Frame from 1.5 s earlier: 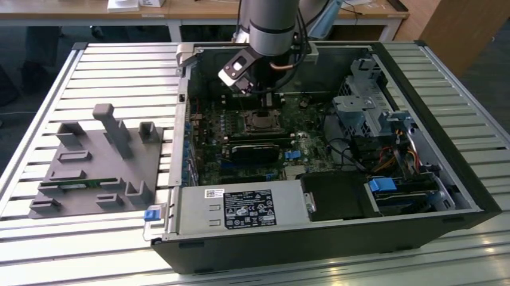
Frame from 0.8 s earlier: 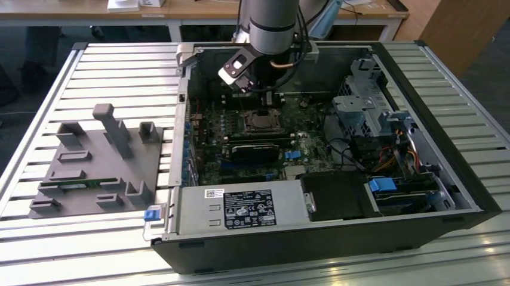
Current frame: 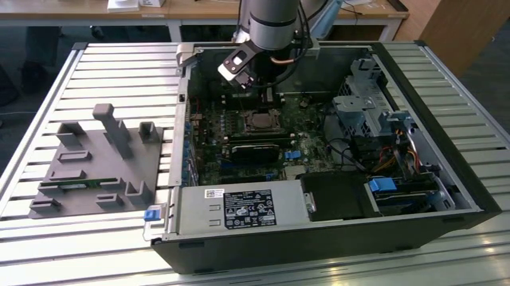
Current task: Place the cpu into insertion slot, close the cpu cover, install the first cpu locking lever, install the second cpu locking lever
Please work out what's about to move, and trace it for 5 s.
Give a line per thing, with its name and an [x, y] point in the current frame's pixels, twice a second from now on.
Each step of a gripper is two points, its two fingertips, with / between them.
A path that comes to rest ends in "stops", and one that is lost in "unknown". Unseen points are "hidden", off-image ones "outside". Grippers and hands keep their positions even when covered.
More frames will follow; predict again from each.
gripper: [262, 116]/[262, 116] [263, 114]/[263, 114] [263, 111]/[263, 110] [263, 106]/[263, 106] stops

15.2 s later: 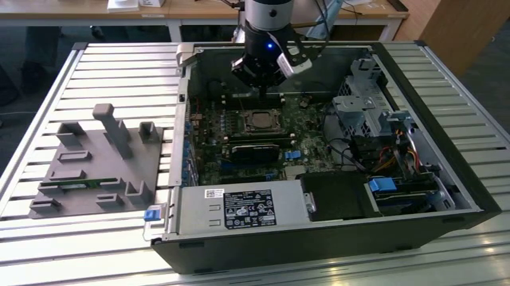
gripper: [260, 103]/[260, 103] [257, 103]/[257, 103] [255, 103]/[255, 103] [253, 103]/[253, 103] [251, 103]/[250, 103] [248, 103]/[248, 103] [244, 104]/[244, 104] [242, 104]/[241, 104] stops

